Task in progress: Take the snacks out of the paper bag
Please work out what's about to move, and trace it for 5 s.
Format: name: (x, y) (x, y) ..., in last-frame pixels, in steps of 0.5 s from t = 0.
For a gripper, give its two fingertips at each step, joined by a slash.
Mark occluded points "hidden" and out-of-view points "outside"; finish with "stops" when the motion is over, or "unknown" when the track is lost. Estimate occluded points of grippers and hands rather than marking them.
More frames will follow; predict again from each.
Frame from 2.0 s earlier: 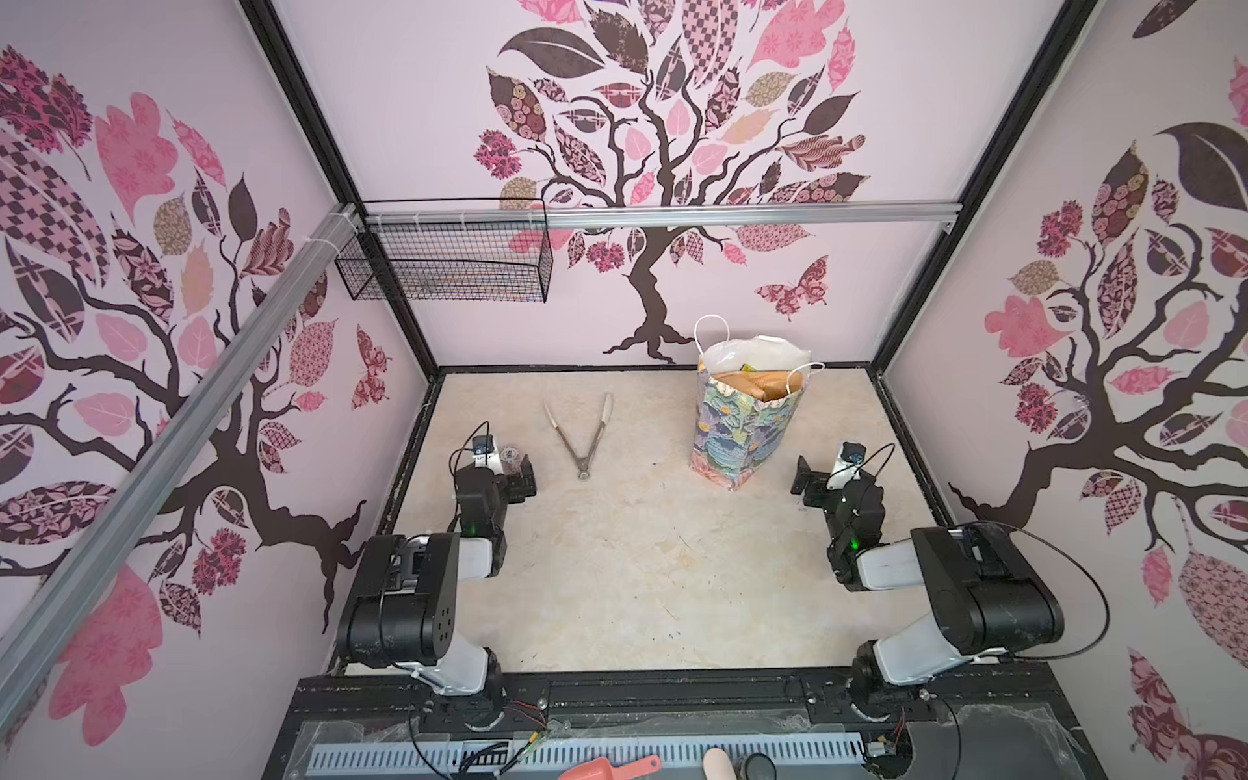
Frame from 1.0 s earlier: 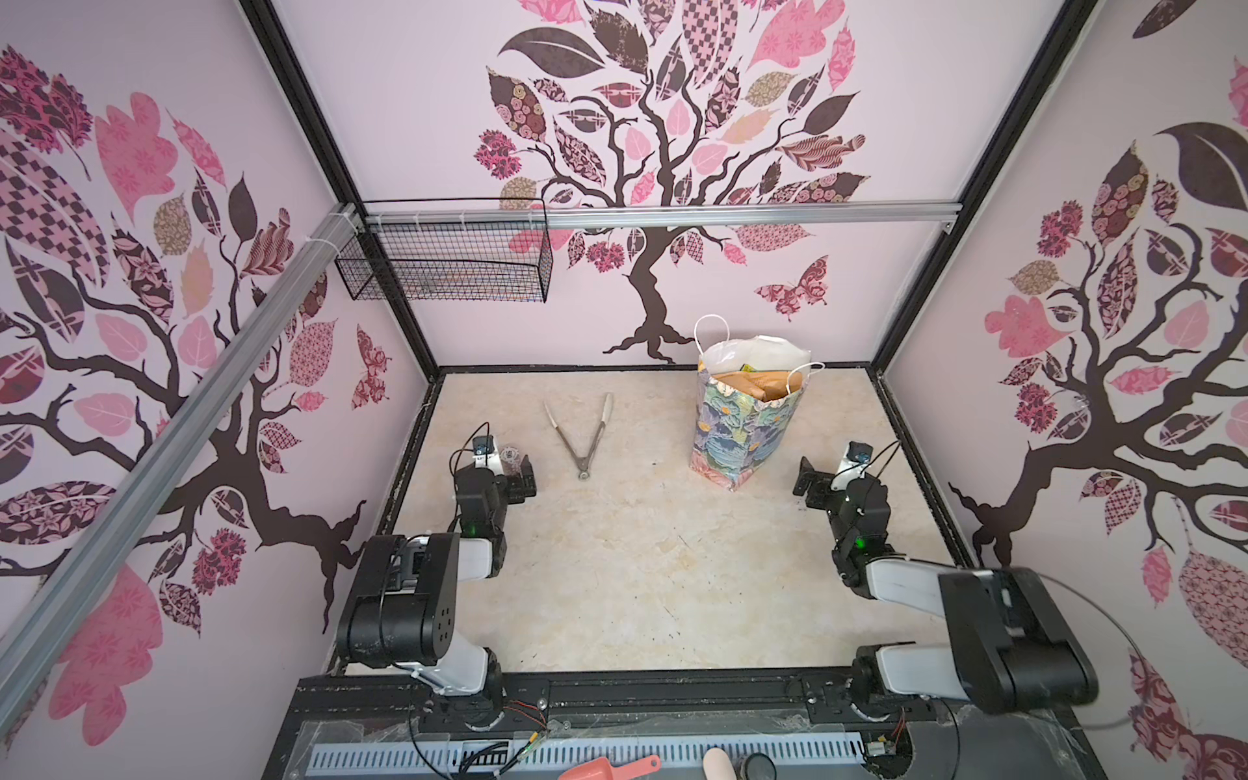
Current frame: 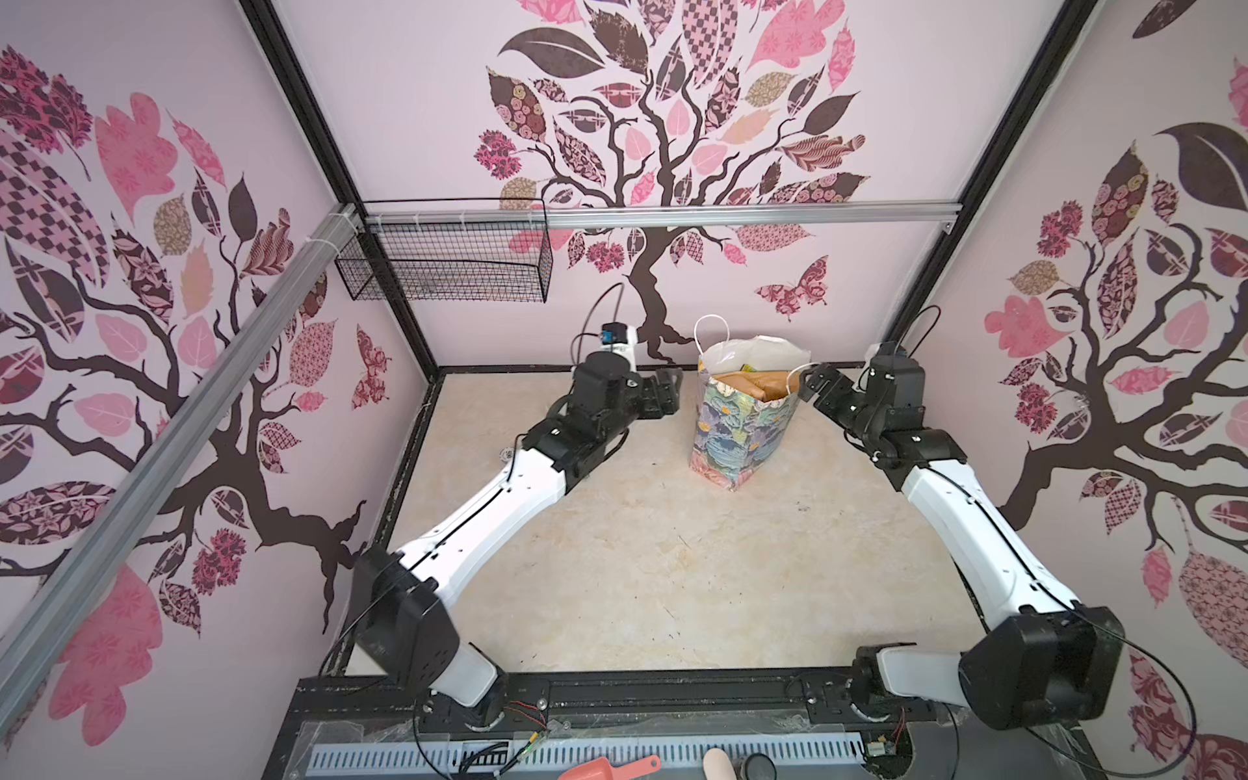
patterned paper bag: (745, 409) (745, 409) (739, 412) (690, 455) (663, 487) stops
orange snack pouch: (753, 386) (753, 386) (747, 389) (694, 429) (661, 464) (661, 464) (661, 464) (661, 467) (660, 468) (665, 464) (671, 452)
robot's left gripper: (639, 375)/(679, 371) (686, 346)/(722, 344) (698, 358)/(700, 358) (647, 428)/(649, 428) (581, 457)/(604, 452) (543, 473)/(589, 500) (547, 494)/(591, 544) (542, 498)/(587, 549) (537, 495)/(584, 543) stops
robot's right gripper: (802, 373)/(839, 401) (779, 381)/(811, 402) (772, 388)/(793, 399) (715, 424)/(734, 434) (715, 430)/(743, 437) (687, 399)/(721, 388) (634, 448)/(670, 427) (638, 483)/(673, 460) (632, 488)/(657, 474) (647, 474)/(649, 474) (656, 437)/(657, 436)

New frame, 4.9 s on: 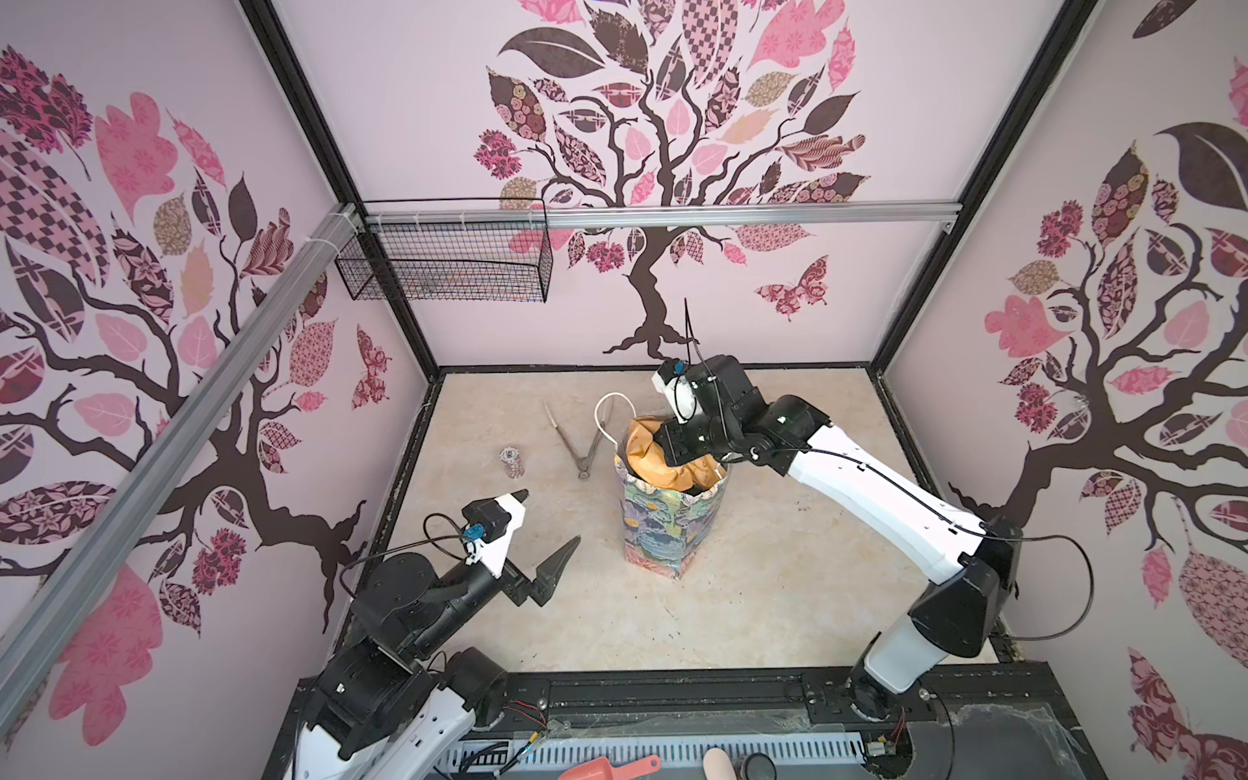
orange snack pouch: (671, 458) (673, 425) (696, 380) (781, 355) (807, 416) (770, 440) (759, 432) stops
robot's right gripper: (656, 439)/(657, 438) (655, 408)/(656, 407) (660, 376)/(661, 376) (785, 328)/(787, 328) (807, 400)/(808, 401) (760, 430)/(761, 431) (738, 403)/(752, 411) (746, 383)/(770, 398) (717, 369)/(742, 371) (655, 398)/(686, 390) (650, 449)/(683, 435)

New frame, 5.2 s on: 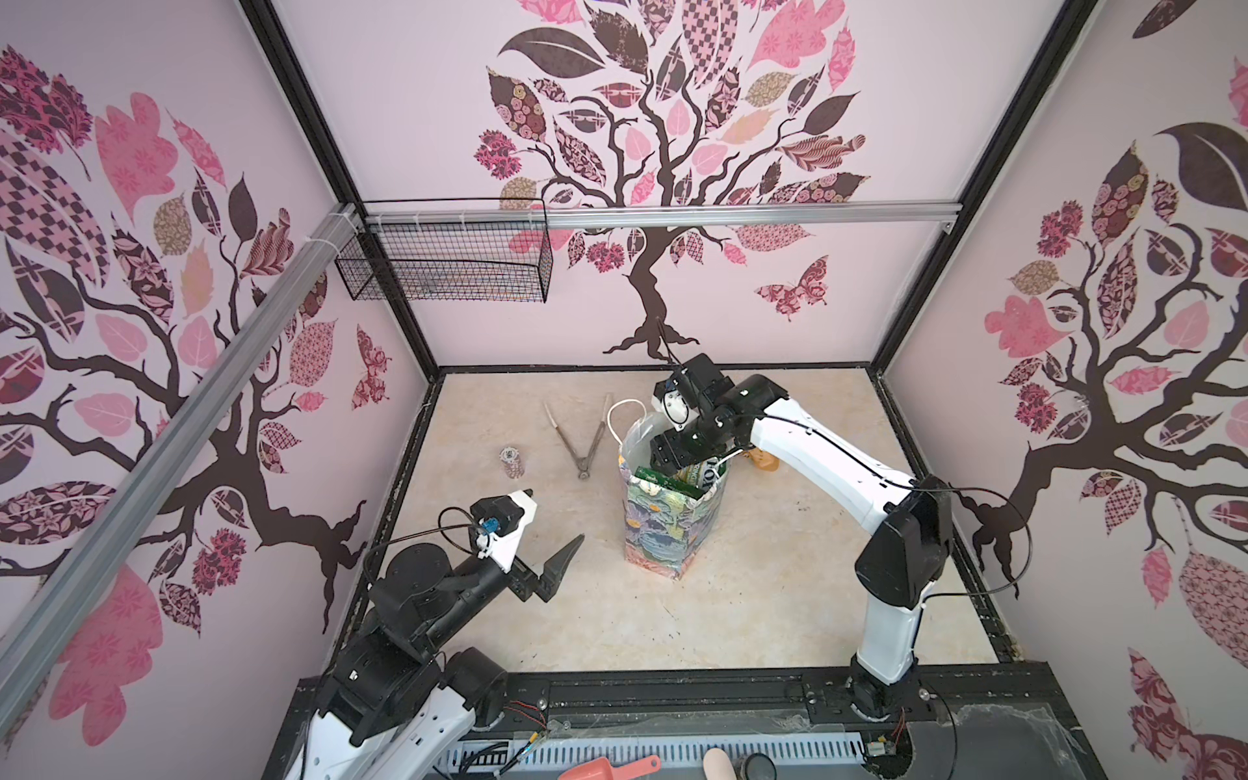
green and yellow candy packet: (669, 482) (667, 484) (669, 486) (666, 476) (665, 456) (667, 434) (696, 391) (780, 371) (770, 443) (757, 485) (758, 494)
robot's left gripper: (538, 493)/(586, 538) (538, 493)/(586, 538) (538, 493)/(586, 538) (538, 493)/(586, 538) (538, 493)/(586, 538) (537, 493)/(586, 538) (537, 493)/(586, 538) (540, 495)/(587, 540) (585, 512)/(615, 572) (593, 515)/(620, 577) (585, 508)/(617, 565)
robot's right gripper: (652, 466)/(685, 453) (652, 498)/(682, 485) (659, 492)/(669, 488) (663, 473)/(665, 472) (665, 434)/(667, 433) (669, 414)/(670, 414) (717, 358)/(718, 358) (822, 355)/(824, 356) (796, 423)/(797, 424) (763, 465)/(769, 468) (761, 440)/(801, 455)

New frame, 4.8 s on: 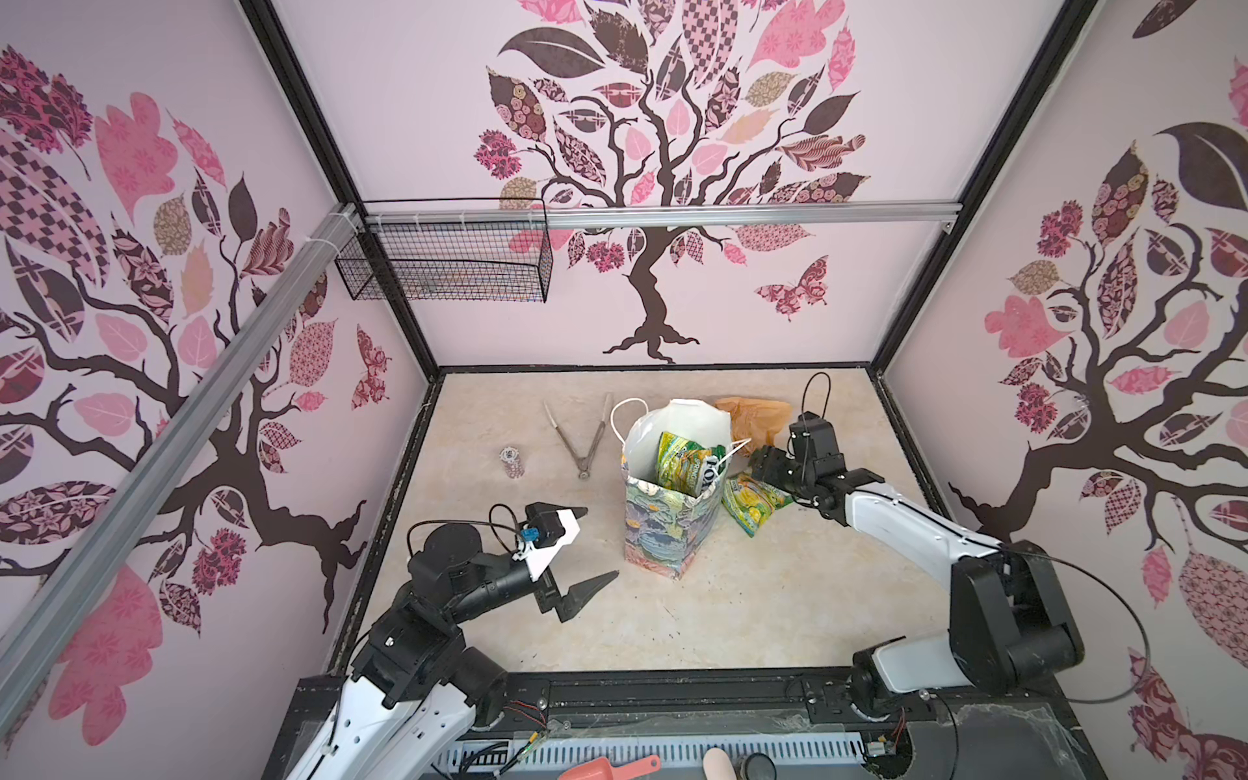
robot's left gripper: (591, 513)/(619, 574) (564, 474)/(611, 503) (642, 401)/(689, 410) (670, 418)/(704, 427) (679, 447)/(710, 455) (664, 492)/(698, 500) (661, 505)/(690, 513) (675, 502)/(677, 502) (675, 481)/(678, 482) (684, 464)/(686, 464) (682, 443)/(684, 443)
robot's right gripper: (754, 459)/(782, 471) (770, 435)/(802, 443) (724, 504)/(756, 494) (747, 512)/(787, 504) (752, 511)/(793, 501) (748, 515)/(788, 503) stops

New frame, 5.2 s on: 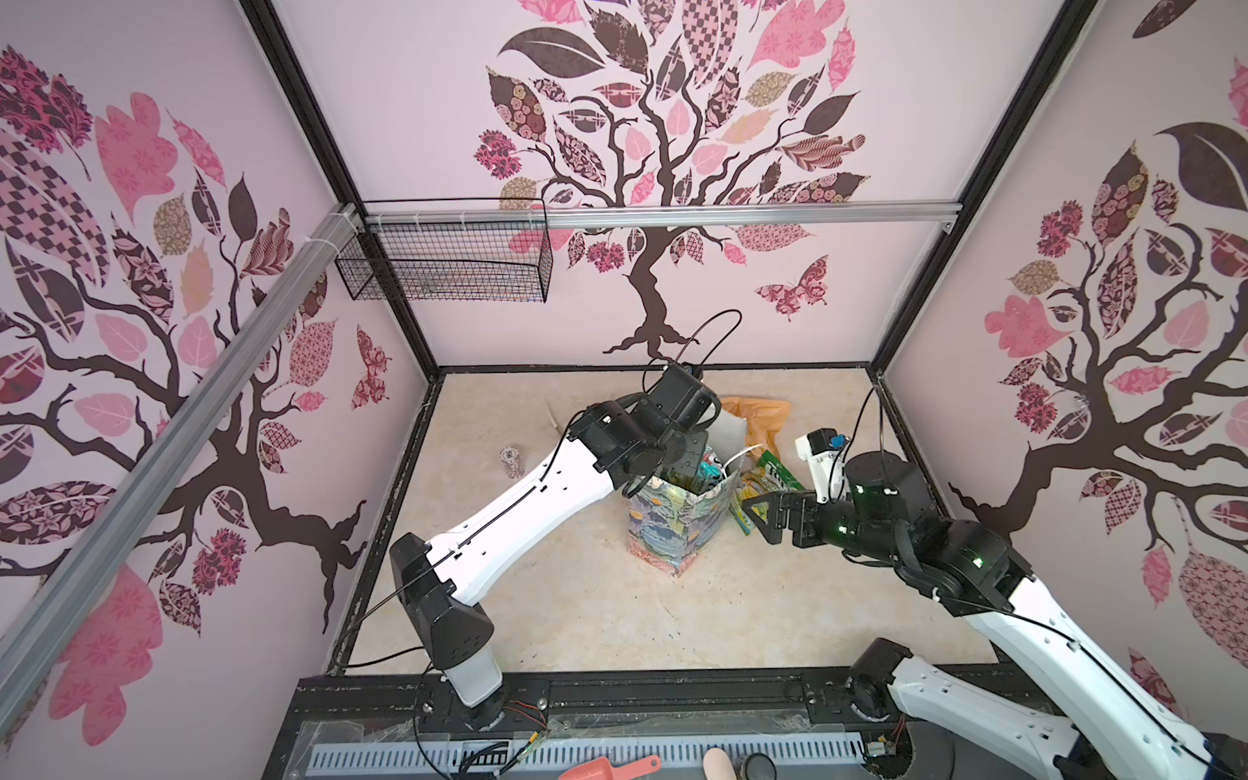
teal Fox's candy packet: (698, 470) (696, 427) (631, 454) (567, 480) (569, 505) (583, 524) stops
robot's left gripper: (681, 439)/(684, 440) (676, 400)/(679, 401) (577, 402)/(580, 403) (531, 467)/(533, 466) (558, 495)/(560, 494) (549, 527)/(573, 520) (547, 466)/(585, 458) (627, 413)/(672, 419) (669, 414)/(709, 424) (676, 446)/(711, 457) (661, 484)/(698, 496)
robot's right gripper: (743, 505)/(786, 501) (744, 498)/(785, 494) (742, 491)/(783, 487) (740, 489)/(781, 485) (745, 488)/(784, 485) (739, 494)/(776, 490) (724, 505)/(761, 499) stops

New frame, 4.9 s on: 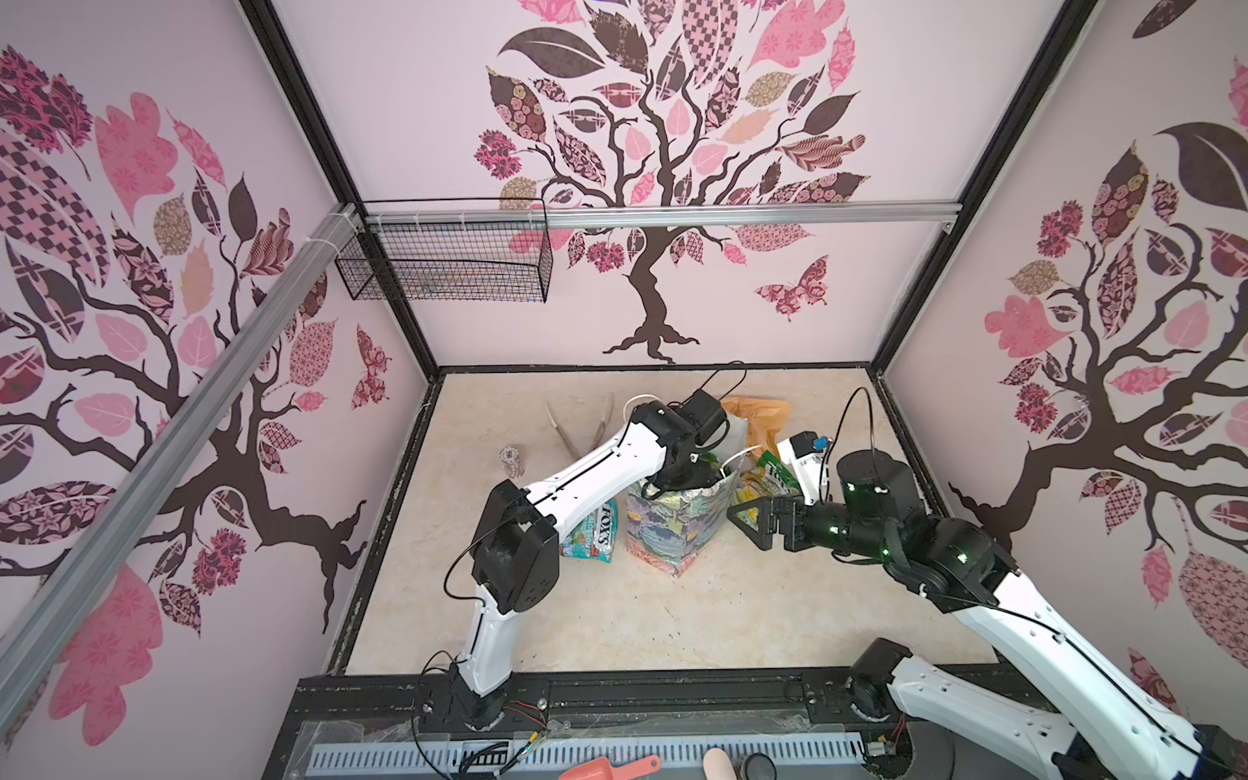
yellow snack pouch: hidden hidden hidden hidden hidden (669, 482) (664, 466) (648, 442) (576, 418) (546, 429) (574, 453)
robot's left gripper: (662, 482)/(699, 494) (649, 504)/(684, 517) (663, 510)/(666, 511) (663, 490)/(665, 491) (662, 467)/(664, 468) (667, 445)/(669, 446) (678, 422)/(681, 423) (655, 396)/(658, 397) (536, 360)/(540, 360) (526, 395)/(528, 394) (564, 431)/(565, 431)

